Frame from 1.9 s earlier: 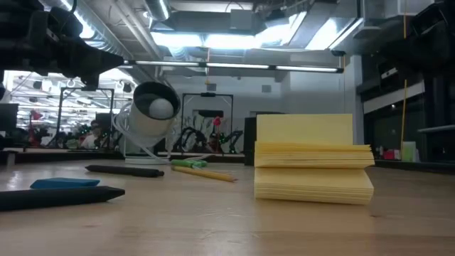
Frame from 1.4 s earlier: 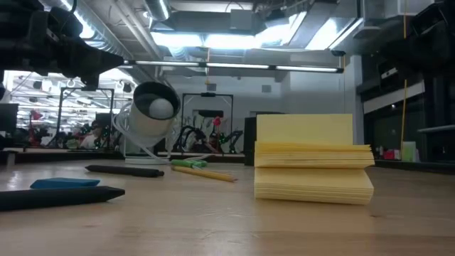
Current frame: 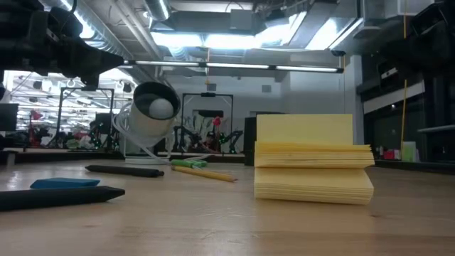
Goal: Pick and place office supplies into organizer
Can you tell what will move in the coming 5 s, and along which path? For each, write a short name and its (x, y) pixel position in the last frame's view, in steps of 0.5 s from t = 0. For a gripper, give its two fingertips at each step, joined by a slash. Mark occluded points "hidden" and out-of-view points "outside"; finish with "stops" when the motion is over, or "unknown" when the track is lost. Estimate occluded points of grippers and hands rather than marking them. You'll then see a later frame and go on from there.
robot's left gripper: (122, 62)/(122, 62) (122, 62)/(122, 62) (122, 62)/(122, 62) (122, 62)/(122, 62) (122, 62)/(122, 62) (122, 63)/(122, 63) (121, 46)/(121, 46) (135, 51)/(135, 51) (140, 36)/(140, 36) (145, 35)/(145, 35) (155, 45)/(155, 45)
robot's right gripper: (386, 46)/(382, 49) (386, 46)/(382, 49) (386, 46)/(382, 49) (386, 47)/(382, 49) (386, 47)/(381, 49) (375, 53)/(372, 55) (369, 45)/(367, 48) (363, 43)/(363, 43) (352, 48)/(352, 49) (345, 58)/(344, 58) (355, 86)/(355, 86)

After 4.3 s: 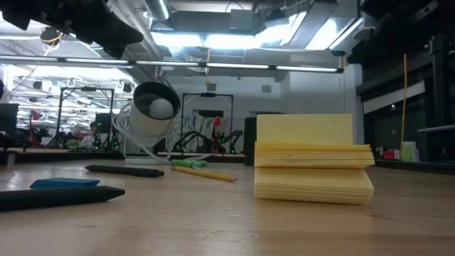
robot's left gripper: (142, 39)/(141, 39) (147, 43)/(147, 43) (159, 42)/(159, 42) (163, 50)/(163, 50) stops
robot's right gripper: (349, 59)/(349, 60) (349, 81)/(349, 81) (354, 100)/(353, 100) (347, 130)/(338, 131) (350, 153)/(339, 153) (356, 175)/(344, 172) (354, 186)/(341, 181) (358, 194)/(346, 188) (362, 195)/(351, 190) (360, 194)/(353, 191) (358, 183)/(354, 182)

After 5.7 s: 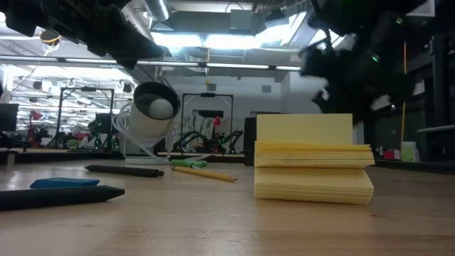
robot's right gripper: (315, 144)/(312, 143) (268, 96)/(267, 96) (265, 102)/(266, 101) (263, 106)/(265, 105) (266, 117)/(268, 116) (258, 136)/(260, 135) (262, 150)/(264, 148) (262, 149)/(264, 148) (260, 144)/(262, 143) (260, 145)/(263, 142) (257, 134)/(261, 131)

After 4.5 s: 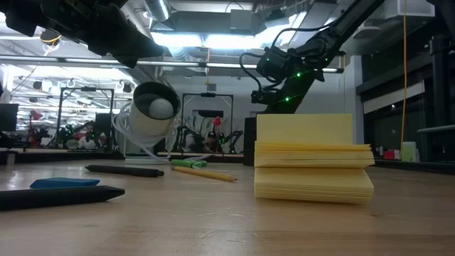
robot's left gripper: (162, 52)/(162, 51) (162, 52)/(162, 51) (161, 54)/(161, 53) (143, 74)/(143, 74) (119, 101)/(119, 101) (113, 113)/(113, 113) (119, 114)/(110, 114) (113, 142)/(101, 146) (118, 155)/(105, 159) (110, 174)/(98, 179) (103, 175)/(101, 176)
robot's right gripper: (260, 145)/(263, 142) (257, 134)/(261, 131) (242, 102)/(242, 102) (233, 63)/(234, 64) (244, 70)/(244, 71) (245, 73)/(245, 74) (245, 73)/(245, 73) (245, 73)/(245, 74) stops

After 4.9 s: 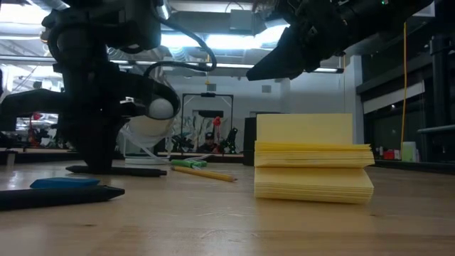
black pen: (117, 171) (129, 148) (174, 63) (193, 45) (190, 35) (210, 28) (216, 24) (223, 21) (227, 19) stops
robot's left gripper: (103, 175)/(99, 176) (124, 147)/(123, 147) (170, 69)/(170, 69) (188, 56)/(188, 56) (189, 46)/(189, 45) (211, 36)/(210, 35) (227, 33)/(226, 32) (227, 32)/(226, 31) (228, 25)/(227, 24) stops
robot's right gripper: (246, 76)/(246, 76) (246, 76)/(246, 76) (245, 52)/(245, 53) (248, 34)/(247, 35) (244, 16)/(244, 17) (241, 17)/(241, 18) (240, 7)/(239, 8) outside/(236, 6) outside/(229, 0) outside/(225, 6) (226, 0)/(226, 3)

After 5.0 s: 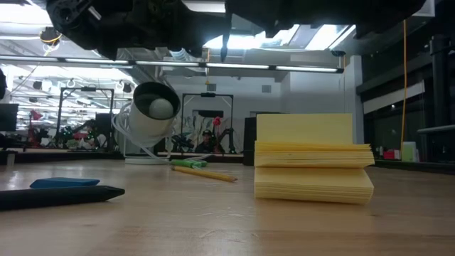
black pen: (227, 19) (228, 22) (229, 26) (241, 46) (254, 67) (263, 81) (265, 96) (263, 114) hidden hidden hidden
robot's left gripper: (229, 25)/(228, 24) (230, 27)/(228, 25) (229, 32)/(226, 28) (210, 30)/(207, 27) (206, 33)/(205, 33) (205, 33)/(205, 33) (205, 33)/(205, 33) (206, 34)/(206, 34) (206, 35)/(205, 35) stops
robot's right gripper: (226, 0)/(226, 3) (226, 0)/(226, 2) (226, 9)/(226, 11) (235, 37)/(236, 38) (250, 68)/(251, 68) (262, 78)/(264, 79) (260, 93)/(262, 93) (259, 116)/(260, 116) (256, 120)/(260, 120) (252, 110)/(260, 111) (244, 74)/(250, 77)

